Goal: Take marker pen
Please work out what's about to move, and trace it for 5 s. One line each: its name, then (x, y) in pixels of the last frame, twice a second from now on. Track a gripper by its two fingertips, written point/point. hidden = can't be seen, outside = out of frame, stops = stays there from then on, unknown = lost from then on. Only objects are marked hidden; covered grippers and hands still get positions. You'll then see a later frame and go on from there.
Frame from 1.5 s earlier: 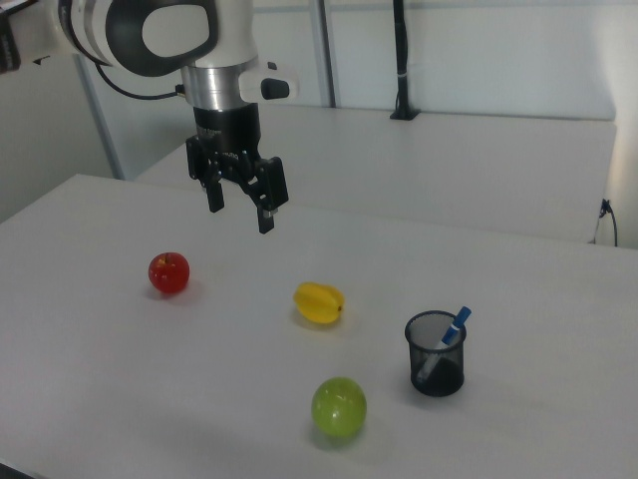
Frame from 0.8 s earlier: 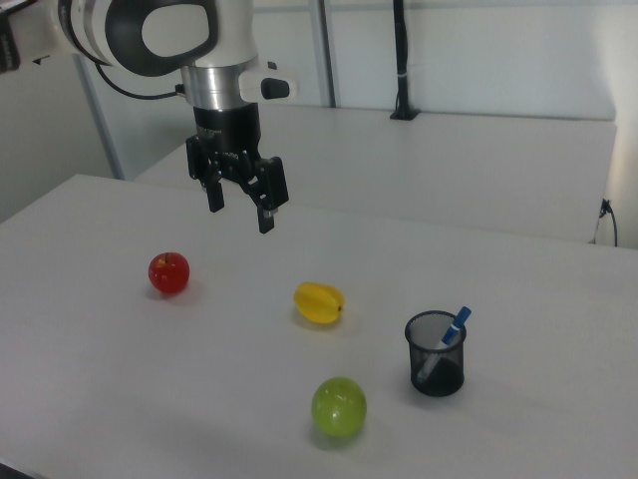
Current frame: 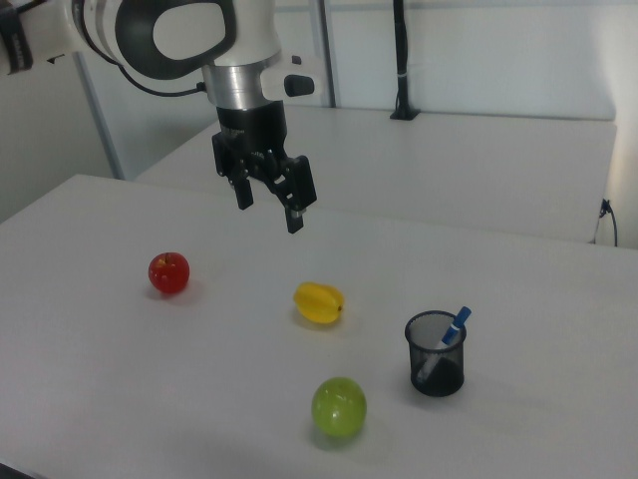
gripper: (299, 228)/(254, 207) (343, 224)/(299, 200) (395, 237)/(352, 207) (439, 257)/(397, 223) (469, 279)/(429, 243) (491, 305)/(454, 268) (496, 323)/(464, 291) (496, 329)/(468, 302) (490, 325)/(467, 303) (483, 321)/(469, 308) (480, 318)/(470, 309)

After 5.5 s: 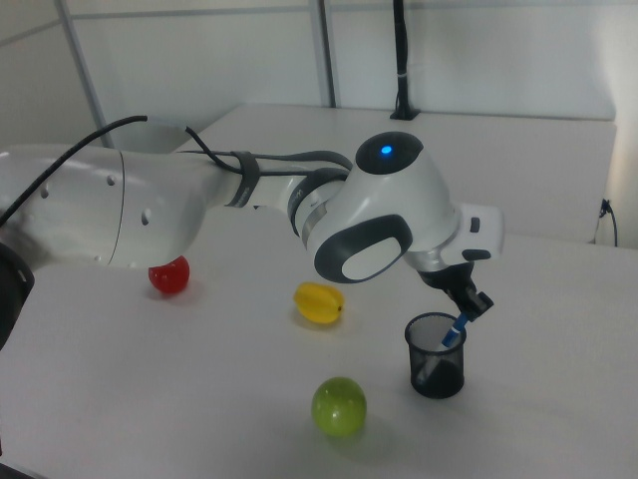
blue and white marker pen: (444, 346) (446, 337) (448, 322) (447, 282) (414, 251) (339, 243) (291, 266) (259, 291) (230, 316) (218, 334) (216, 347)
gripper: (477, 316)/(470, 310) (477, 315)/(470, 308) (483, 296)/(476, 289) (486, 252)/(478, 246) (453, 212)/(446, 206) (377, 206)/(370, 200) (328, 229)/(321, 224) (285, 261)/(277, 258) (260, 281)/(253, 278) (247, 308)/(239, 305) (245, 326)/(239, 324)

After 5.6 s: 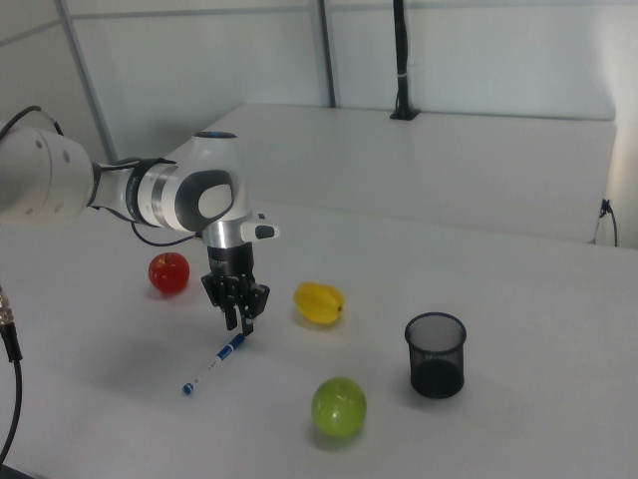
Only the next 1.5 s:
gripper: (252, 333)/(237, 328) (266, 320)/(231, 308) (280, 275)/(246, 259) (273, 266)/(234, 250)

